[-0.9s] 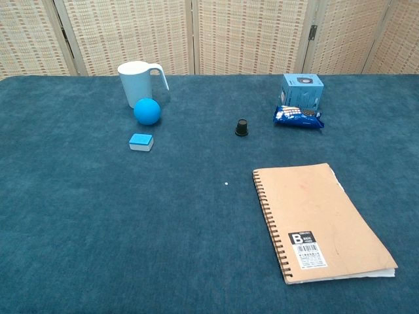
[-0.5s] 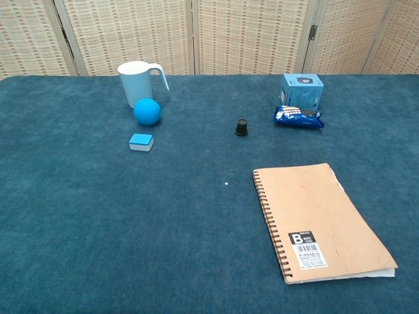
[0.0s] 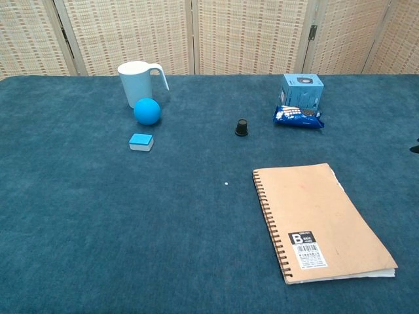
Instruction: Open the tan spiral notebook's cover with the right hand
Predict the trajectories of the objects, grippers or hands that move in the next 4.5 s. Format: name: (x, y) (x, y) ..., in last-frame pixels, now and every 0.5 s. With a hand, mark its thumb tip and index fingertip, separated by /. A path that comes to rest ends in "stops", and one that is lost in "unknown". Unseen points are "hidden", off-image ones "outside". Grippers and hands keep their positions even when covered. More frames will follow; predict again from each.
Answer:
tan spiral notebook: (318, 224) (318, 224) (318, 224) (317, 223) (316, 218) (311, 209) (282, 211) (275, 223) (275, 228) (275, 228)
right robot hand: (418, 213)/(410, 150) (395, 222)/(357, 160) (369, 212)/(337, 153) (358, 208)/(328, 150) (353, 200)/(317, 141) (334, 180)/(292, 115) (273, 167)/(230, 107) (222, 171)/(194, 115) (213, 188)/(187, 134) (268, 135)/(240, 71)

